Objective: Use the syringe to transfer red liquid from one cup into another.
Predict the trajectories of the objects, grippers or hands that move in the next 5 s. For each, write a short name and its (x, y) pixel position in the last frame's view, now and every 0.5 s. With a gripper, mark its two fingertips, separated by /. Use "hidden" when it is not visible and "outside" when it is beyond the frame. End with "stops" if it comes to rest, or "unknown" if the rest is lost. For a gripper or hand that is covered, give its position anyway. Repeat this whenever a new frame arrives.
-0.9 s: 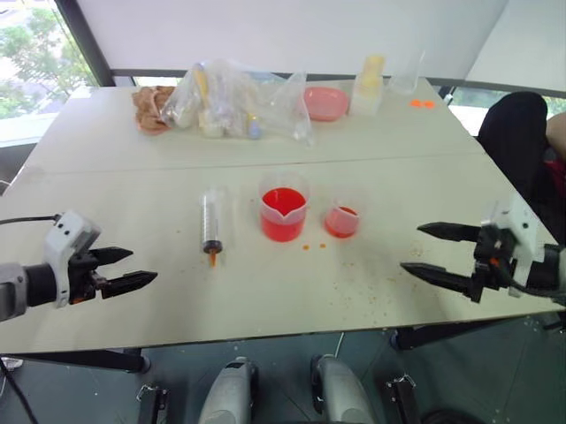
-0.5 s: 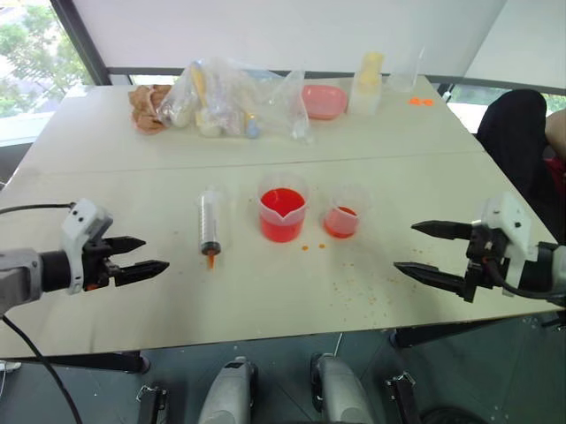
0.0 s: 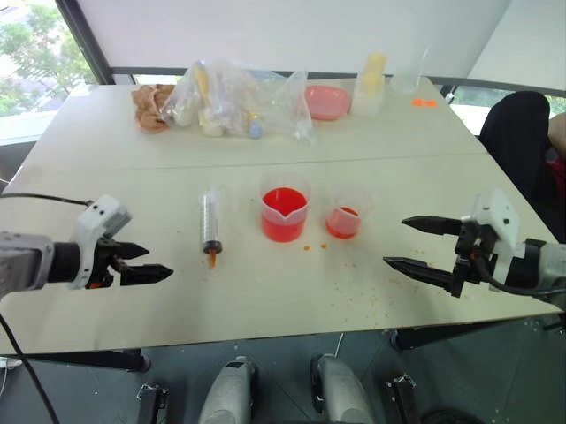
clear syringe with orange tip: (211, 223) (212, 223) (217, 221) (235, 185) (303, 59) (310, 121) (314, 159) (315, 160) (316, 158) (313, 157) (299, 117)
left gripper: (174, 271)/(150, 252) (206, 235)/(185, 222) (235, 218)/(207, 211) (250, 178)/(232, 172) (324, 42)/(299, 33) (328, 117)/(307, 100) (331, 165)/(313, 144) (331, 167)/(313, 146) (329, 166)/(312, 146) (325, 169)/(308, 149) (313, 126)/(293, 108)
right gripper: (382, 258)/(401, 222) (356, 251)/(370, 205) (337, 246)/(350, 195) (354, 223)/(375, 177) (411, 119)/(454, 78) (367, 111)/(408, 63) (337, 116)/(371, 61) (335, 116)/(334, 105) (337, 114)/(336, 103) (341, 109)/(356, 85) (422, 105)/(467, 75)

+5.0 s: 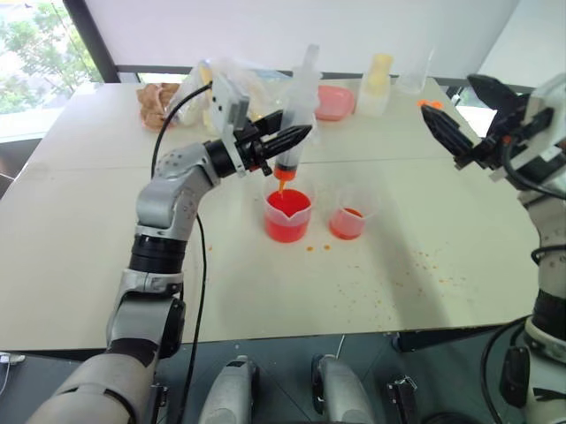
clear syringe with orange tip: (299, 117) (372, 66) (394, 119) (388, 138) (383, 149) (380, 155) (381, 155) (385, 154) (386, 156) (335, 128) (259, 96)
left gripper: (313, 126)/(293, 108) (393, 64)/(362, 46) (409, 132)/(386, 112) (402, 152)/(383, 131) (394, 163)/(376, 141) (392, 166)/(374, 145) (393, 168)/(376, 146) (401, 161)/(382, 139) (403, 160)/(383, 139) (352, 125)/(332, 112) (275, 84)/(256, 79)
right gripper: (422, 105)/(467, 75) (458, 88)/(515, 55) (455, 70)/(515, 31) (419, 91)/(470, 51) (410, 107)/(456, 69) (402, 113)/(444, 70) (404, 105)/(414, 92) (405, 102)/(409, 95) (406, 107)/(411, 98) (384, 132)/(406, 104) (360, 169)/(383, 123)

